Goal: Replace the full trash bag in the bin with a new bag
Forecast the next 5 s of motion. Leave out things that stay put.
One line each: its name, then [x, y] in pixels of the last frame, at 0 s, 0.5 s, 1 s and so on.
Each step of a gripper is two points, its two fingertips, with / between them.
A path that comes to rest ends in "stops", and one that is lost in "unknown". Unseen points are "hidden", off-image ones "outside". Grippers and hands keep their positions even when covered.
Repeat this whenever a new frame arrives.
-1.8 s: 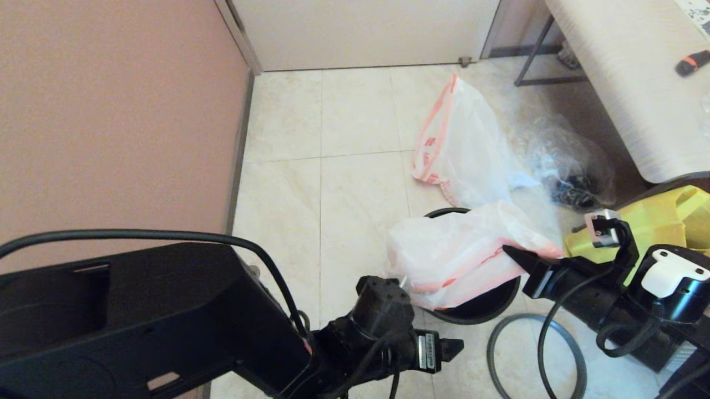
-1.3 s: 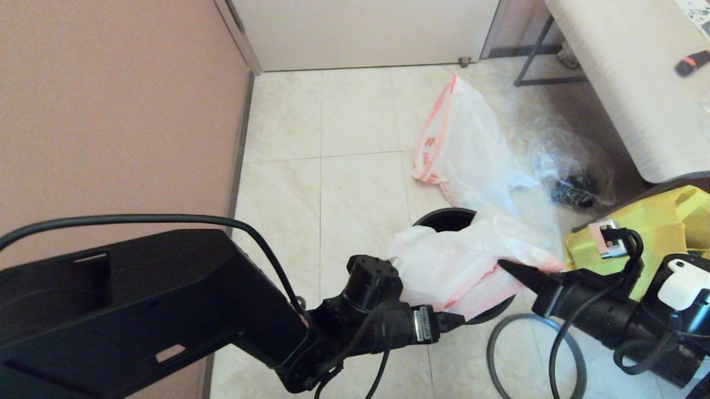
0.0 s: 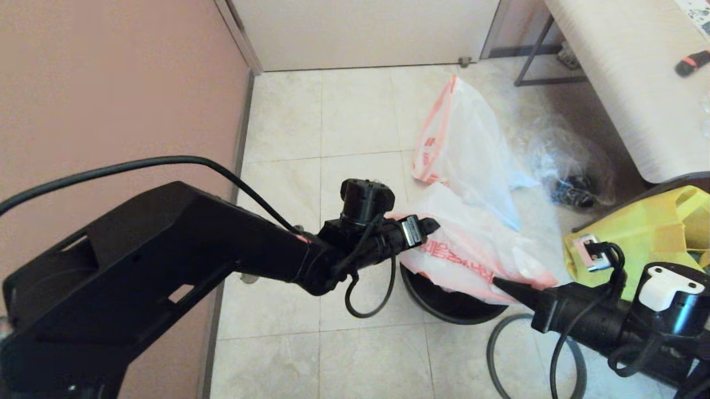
robot's left gripper: [399, 238]/[441, 224] [392, 226]/[434, 215] [377, 216]/[416, 203] [364, 251]/[407, 238] [357, 233]/[396, 227] [374, 226]/[412, 224] [371, 216]/[408, 218] [376, 208]/[413, 213] [378, 211]/[402, 214] [382, 212]/[383, 212] [372, 205]/[373, 205]
robot's right gripper: [496, 279]/[497, 279] [487, 282]/[487, 282] [491, 284]/[492, 284] [490, 286]/[491, 286] [489, 288]/[490, 288] [495, 285]/[495, 285] [501, 282]/[502, 282] [523, 271]/[524, 271] [528, 267]/[528, 267] [529, 264]/[530, 264] [515, 259]/[516, 259]

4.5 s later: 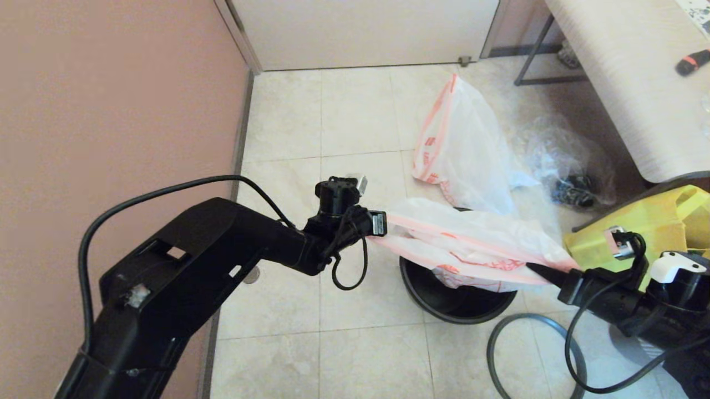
white plastic bag with red print: [472, 247] [462, 245] [453, 244] [450, 251] [461, 266] [467, 274] [465, 272] [463, 269] [462, 265] [461, 253] [463, 247]
black round trash bin: [458, 266] [458, 266] [458, 266] [458, 266] [458, 266] [459, 266] [460, 261] [460, 255] [460, 249] [461, 239] [462, 232]
robot's left gripper: [381, 212]/[382, 212] [371, 204]/[371, 204] [358, 188]/[358, 188] [386, 220]/[387, 220] [384, 243]/[385, 243] [380, 269]/[380, 269] [379, 286]/[380, 286] [383, 264]/[384, 264] [390, 253]/[391, 253] [377, 237]/[378, 237] [380, 231]/[380, 231]
robot's right gripper: [529, 264]/[530, 264] [513, 260]/[514, 260] [495, 254]/[495, 255] [499, 265]/[499, 265] [525, 281]/[526, 281] [533, 307]/[533, 308] [524, 323]/[525, 323] [527, 300]/[528, 301] [527, 294]/[528, 294] [531, 290]/[532, 290] [533, 284]/[534, 285]

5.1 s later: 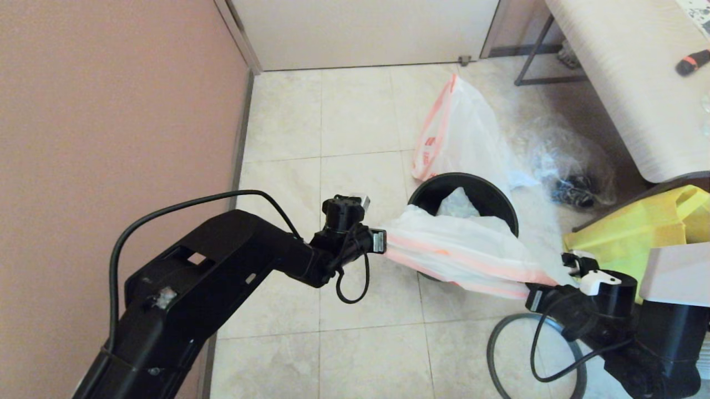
robot's left gripper: [377, 231]/[384, 232] [368, 229]/[394, 234] [366, 233]/[399, 243] [380, 256]/[394, 261] [353, 249]/[353, 250] [360, 251]/[361, 252] [362, 253]/[363, 253] [362, 256]/[363, 256] [364, 258]/[365, 258] stops
robot's right gripper: [530, 284]/[534, 285] [511, 297]/[538, 301] [506, 299]/[539, 300] [513, 318]/[534, 314] [527, 322]/[528, 322] [515, 318]/[515, 318] [501, 275]/[501, 275] [499, 237]/[499, 237] [510, 229]/[510, 230] [502, 247]/[503, 247] [500, 249]/[501, 250]

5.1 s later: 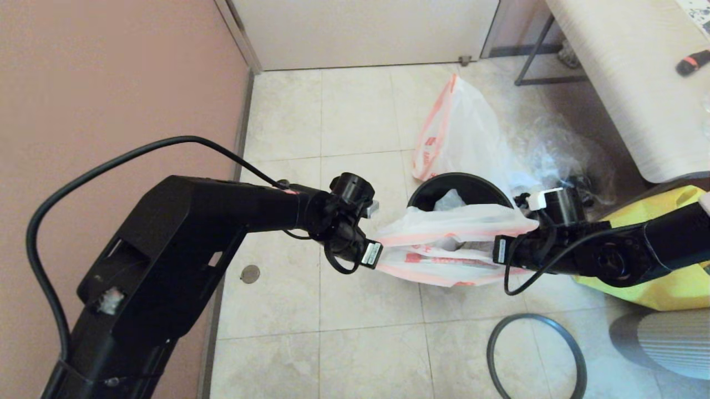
white plastic bag with red print: [454, 242] [455, 242] [450, 244] [448, 245] [446, 247] [446, 272] [447, 273] [443, 272] [440, 272] [438, 270] [436, 267]
black round trash bin: [460, 231] [460, 231] [460, 231] [458, 230] [454, 229] [440, 260] [442, 264] [438, 259] stops
robot's left gripper: [368, 259]/[369, 259] [369, 260]/[369, 260] [369, 260]/[370, 260] [371, 257]/[372, 257] [379, 250]/[380, 251] [389, 250]/[389, 251] [387, 261]/[388, 262] [369, 295]/[369, 295] [367, 280]/[377, 292] [349, 257]/[371, 278] [321, 248]/[347, 276]
robot's right gripper: [498, 251]/[499, 251] [495, 247]/[519, 252] [478, 245]/[513, 256] [475, 250]/[514, 263] [488, 259]/[497, 261] [493, 269]/[498, 270] stops

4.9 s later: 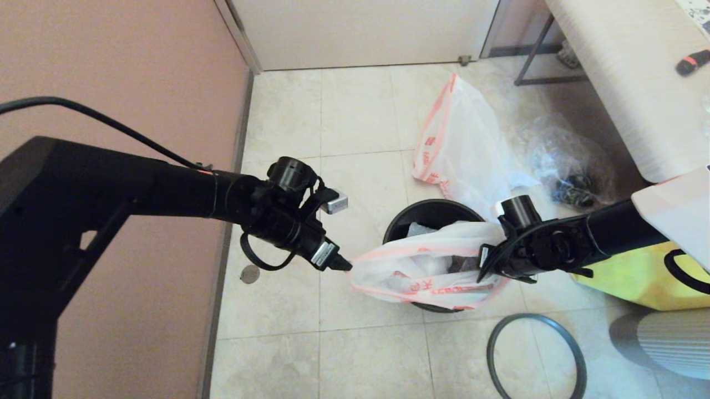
white plastic bag with red print: [436, 266] [436, 269] [436, 269] [438, 267] [440, 264] [441, 261] [434, 268] [426, 276] [422, 282] [416, 301] [413, 310]
black round trash bin: [437, 256] [437, 256] [437, 256] [438, 254] [439, 250] [440, 248] [433, 257] [426, 266] [422, 275] [418, 291] [416, 299]
robot's left gripper: [323, 244]/[349, 269] [332, 255]/[356, 283] [367, 285]/[369, 287] [363, 301]/[364, 301] [363, 308]/[364, 308] [379, 279]/[379, 280] [372, 255]/[373, 255] [369, 246]/[369, 246] [370, 235]/[370, 235] [371, 230]/[371, 230] [377, 231]/[378, 231]
robot's right gripper: [490, 265]/[495, 266] [490, 265]/[495, 267] [491, 264]/[495, 266] [492, 263]/[497, 264] [491, 261]/[496, 263] [487, 263]/[492, 264] [482, 272]/[487, 273] [474, 282]/[479, 283] [471, 287]/[476, 287] [473, 299]/[478, 299] [471, 303]/[475, 302]

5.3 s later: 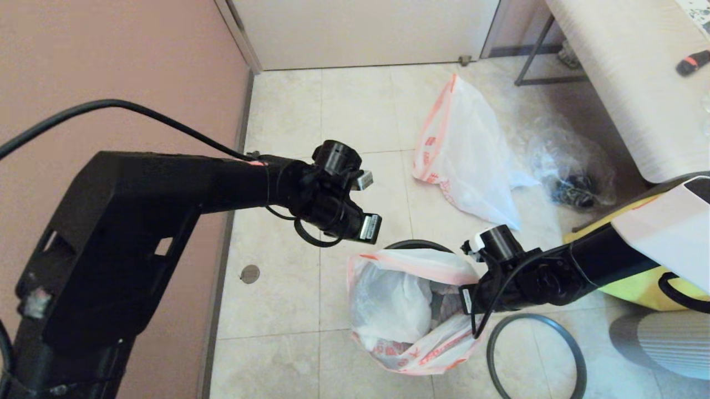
white plastic bag with red print: [413, 310] [415, 308] [415, 308] [415, 308] [413, 306] [413, 308] [414, 304] [416, 297] [416, 280] [415, 253] [415, 235]
black round trash bin: [416, 299] [417, 297] [417, 297] [417, 297] [415, 300] [414, 305] [415, 303] [416, 297] [417, 282] [416, 259] [415, 243]
robot's left gripper: [374, 238]/[375, 238] [369, 263]/[369, 264] [394, 284]/[395, 284] [406, 278]/[407, 278] [421, 242]/[422, 242] [417, 235]/[418, 235] [404, 229]/[405, 229] [391, 235]/[392, 235] [368, 232]/[368, 232] [372, 228]/[373, 228] [384, 238]/[385, 238]
robot's right gripper: [471, 302]/[475, 301] [472, 301]/[476, 300] [471, 300]/[476, 300] [470, 300]/[475, 300] [468, 303]/[472, 302] [467, 307]/[471, 306] [465, 303]/[470, 302] [464, 287]/[468, 286] [466, 276]/[471, 276] [462, 256]/[466, 257] [463, 246]/[467, 248]

